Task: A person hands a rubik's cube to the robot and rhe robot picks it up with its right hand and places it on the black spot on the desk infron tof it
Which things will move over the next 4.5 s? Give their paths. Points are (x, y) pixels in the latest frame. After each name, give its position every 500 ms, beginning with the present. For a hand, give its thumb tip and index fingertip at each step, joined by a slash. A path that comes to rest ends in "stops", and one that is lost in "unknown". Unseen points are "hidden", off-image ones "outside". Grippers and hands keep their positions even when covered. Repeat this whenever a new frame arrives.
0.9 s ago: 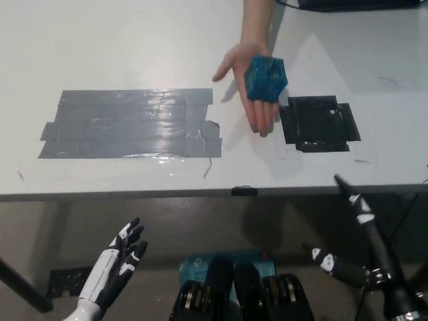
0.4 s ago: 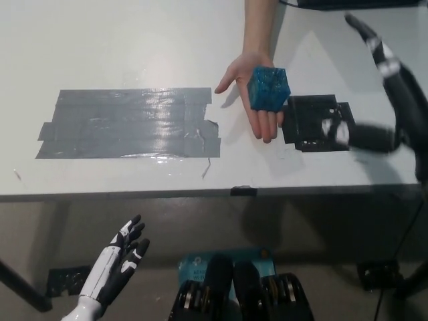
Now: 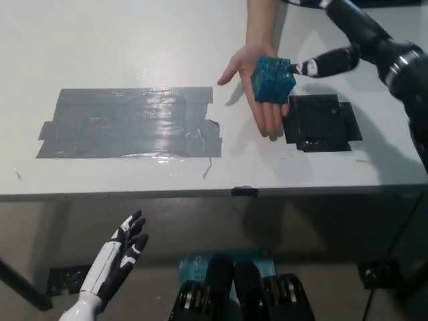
blue rubik's cube: (273, 80) (278, 71) (282, 77) (271, 70) (285, 49) (319, 33) (334, 65) (330, 88) (328, 98) (328, 98)
left robot hand: (146, 235)/(140, 211) (149, 233)/(142, 209) (152, 235)/(144, 209) (156, 235)/(146, 207) (155, 233)/(146, 206) (155, 231)/(146, 204) (154, 230)/(146, 202) (153, 227)/(146, 200) stops
right robot hand: (290, 68)/(300, 0) (282, 92)/(266, 30) (281, 107)/(270, 51) (257, 68)/(258, 45) (272, 45)/(277, 13) (308, 25)/(316, 0) (323, 55)/(333, 17) (321, 79)/(329, 37) (335, 35)/(348, 18) (325, 75)/(343, 15)
human hand: (219, 83)/(264, 135) (224, 76)/(267, 125) (231, 78)/(271, 131) (226, 68)/(259, 114) (254, 57)/(270, 80) outside outside outside outside outside

